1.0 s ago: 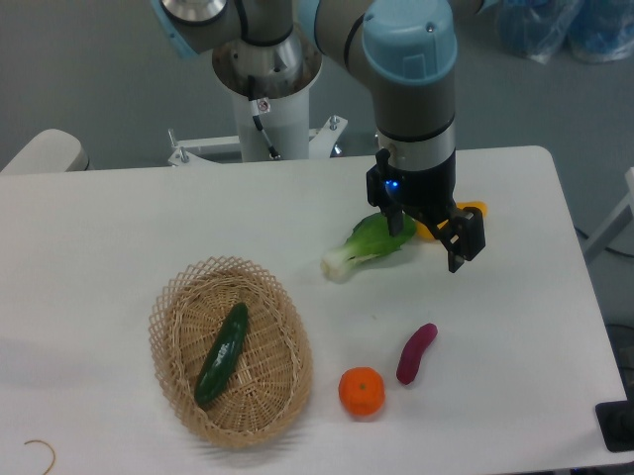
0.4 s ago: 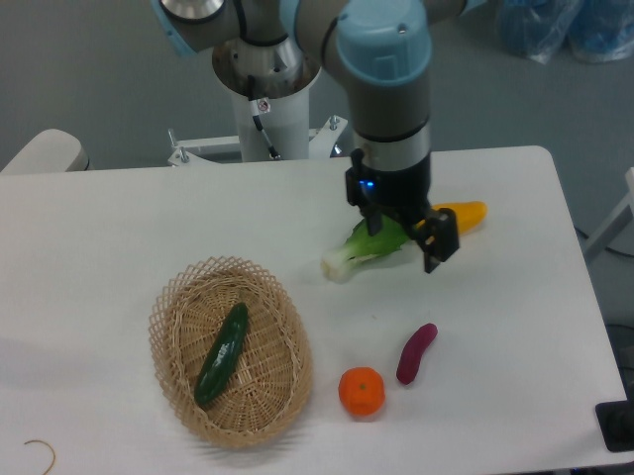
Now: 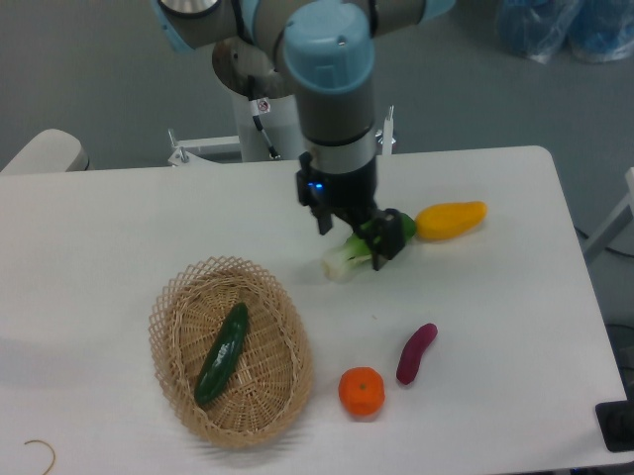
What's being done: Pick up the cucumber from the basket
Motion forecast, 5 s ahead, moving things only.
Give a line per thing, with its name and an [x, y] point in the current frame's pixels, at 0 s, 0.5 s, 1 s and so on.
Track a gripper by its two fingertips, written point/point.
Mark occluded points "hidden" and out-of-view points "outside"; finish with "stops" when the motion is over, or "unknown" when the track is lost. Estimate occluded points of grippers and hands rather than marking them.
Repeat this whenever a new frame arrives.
gripper: [376, 261]/[326, 228] [285, 289]/[231, 264] [256, 318]/[202, 302] [258, 336]/[206, 320] [260, 347]/[210, 331] [256, 350]/[207, 333] [252, 348]/[204, 330] [248, 349]/[209, 335] [245, 350]/[213, 339] [242, 350]/[217, 341] [243, 352]/[220, 344]

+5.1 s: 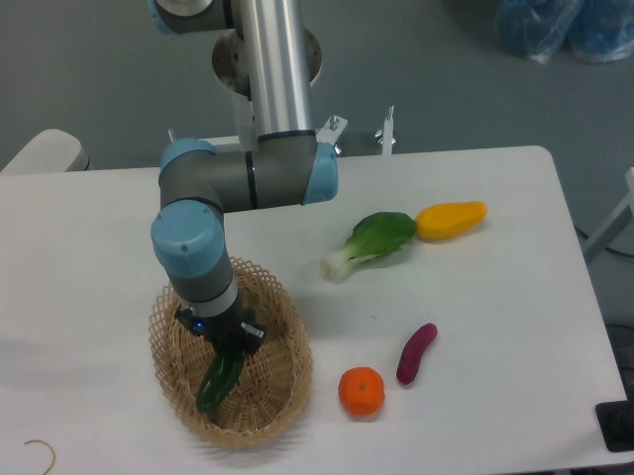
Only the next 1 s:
dark green cucumber: [228, 361] [281, 346] [365, 313]
gripper: [243, 354]/[220, 346] [277, 349]/[253, 340] [388, 309]/[364, 296]

